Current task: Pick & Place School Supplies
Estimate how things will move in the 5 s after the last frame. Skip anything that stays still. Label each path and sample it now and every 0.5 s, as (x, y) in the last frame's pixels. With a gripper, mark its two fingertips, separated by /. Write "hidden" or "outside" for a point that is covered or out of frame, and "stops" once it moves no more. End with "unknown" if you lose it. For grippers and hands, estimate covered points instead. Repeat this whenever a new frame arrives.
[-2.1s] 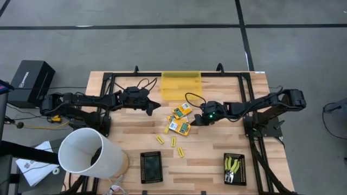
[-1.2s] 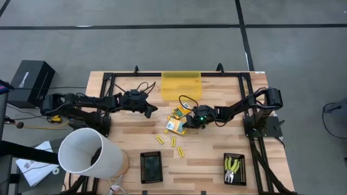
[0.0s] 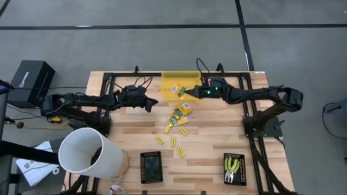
yellow crayon box: (179, 90) (188, 82) (192, 83) (190, 92) stops
robot's left gripper: (157, 101)/(158, 102) (158, 100)/(159, 101) (158, 100)/(159, 101) (158, 100)/(159, 100) (159, 108)/(160, 110) (166, 113)/(166, 116) (175, 114)/(174, 119) (175, 116)/(174, 120) (177, 113)/(176, 117) (178, 113)/(177, 116) (177, 110)/(177, 110)
robot's right gripper: (184, 91)/(184, 91) (193, 86)/(193, 86) (194, 80)/(195, 81) (192, 73)/(192, 75) (189, 100)/(191, 100) (187, 97)/(189, 98) (185, 99)/(186, 100) (185, 97)/(186, 97) (185, 91)/(186, 92) stops

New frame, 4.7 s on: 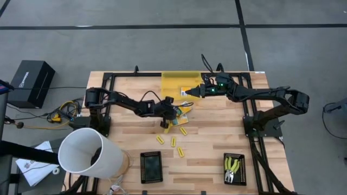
yellow crayon box: (182, 109) (178, 108) (183, 105) (169, 88) (165, 86) (169, 90) (181, 93) stops
robot's left gripper: (177, 111)/(177, 113) (182, 109)/(182, 110) (178, 101)/(178, 101) (164, 81)/(164, 81) (159, 89)/(159, 89) (158, 91)/(158, 91) (176, 98)/(176, 98) stops
robot's right gripper: (185, 92)/(186, 93) (186, 89)/(186, 90) (192, 73)/(191, 72) (193, 68)/(191, 66) (191, 78)/(189, 73) (191, 84)/(187, 79) (191, 86)/(187, 81) (195, 87)/(189, 82) (199, 81)/(193, 76) (198, 88)/(191, 83) (187, 87)/(179, 83)

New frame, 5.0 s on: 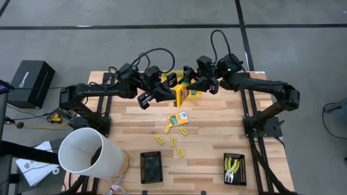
yellow crayon box: (183, 93) (186, 87) (189, 80) (190, 76) (186, 77) (182, 79) (180, 80) (180, 81) stops
robot's left gripper: (175, 96)/(175, 96) (173, 97)/(173, 98) (174, 83)/(173, 83) (174, 67)/(172, 70) (168, 63)/(168, 65) (166, 72)/(165, 73) (165, 74)/(165, 75) (170, 99)/(170, 101) (163, 114)/(164, 116) (162, 115)/(164, 117) (166, 119)/(168, 121)
robot's right gripper: (187, 87)/(179, 83) (186, 87)/(185, 87) (192, 80)/(191, 80) (200, 67)/(199, 66) (192, 65)/(192, 65) (185, 74)/(186, 74) (183, 69)/(186, 68) (189, 64)/(190, 62) (198, 64)/(198, 61) (198, 68)/(197, 64) (198, 69)/(197, 64)

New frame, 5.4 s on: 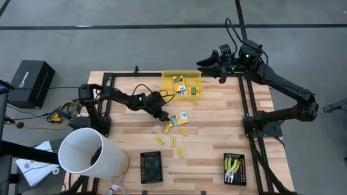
yellow crayon box: (178, 119) (179, 119) (180, 120) (180, 121) (180, 121) (182, 122) (184, 122) (188, 120) (190, 115) (189, 96) (182, 88)
robot's left gripper: (167, 118)/(170, 119) (170, 115)/(173, 116) (171, 117)/(172, 117) (167, 118)/(170, 119) (168, 120)/(170, 121) (171, 126)/(173, 127) (173, 126)/(173, 126) (182, 121)/(182, 121) (189, 113)/(189, 113) (187, 90)/(187, 90) (182, 84)/(182, 84)
robot's right gripper: (198, 69)/(197, 64) (198, 68)/(197, 63) (198, 67)/(197, 63) (198, 67)/(197, 63) (199, 64)/(198, 60) (200, 64)/(198, 60) (200, 64)/(198, 60) (200, 63)/(198, 59) (200, 63)/(198, 59) stops

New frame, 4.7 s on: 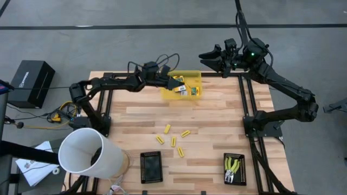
yellow crayon box: (185, 87) (179, 89) (174, 89) stops
robot's left gripper: (184, 84)/(184, 84) (182, 87)/(182, 87) (182, 82)/(183, 83) (175, 82)/(174, 84) (176, 99)/(175, 102) (179, 99)/(179, 101) (177, 87)/(177, 90) (174, 82)/(174, 84) (171, 88)/(171, 89) (169, 92)/(169, 93) (169, 92)/(170, 94)
robot's right gripper: (201, 61)/(199, 57) (201, 61)/(199, 57) (201, 61)/(199, 57) (199, 64)/(197, 59) (186, 71)/(185, 66) (178, 76)/(175, 73) (169, 64)/(167, 61) (174, 61)/(171, 59) (190, 84)/(189, 82) (198, 107)/(198, 105) (183, 117)/(183, 115)

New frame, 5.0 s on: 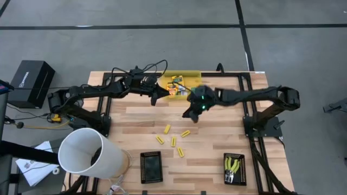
robot's right gripper: (183, 117)/(183, 115) (186, 125)/(187, 125) (188, 133)/(188, 133) (186, 135)/(186, 135) (187, 135)/(187, 135) (186, 131)/(186, 131) (186, 132)/(186, 132) (187, 132)/(187, 132) (182, 136)/(182, 136) (183, 137)/(183, 137) (185, 141)/(185, 141)

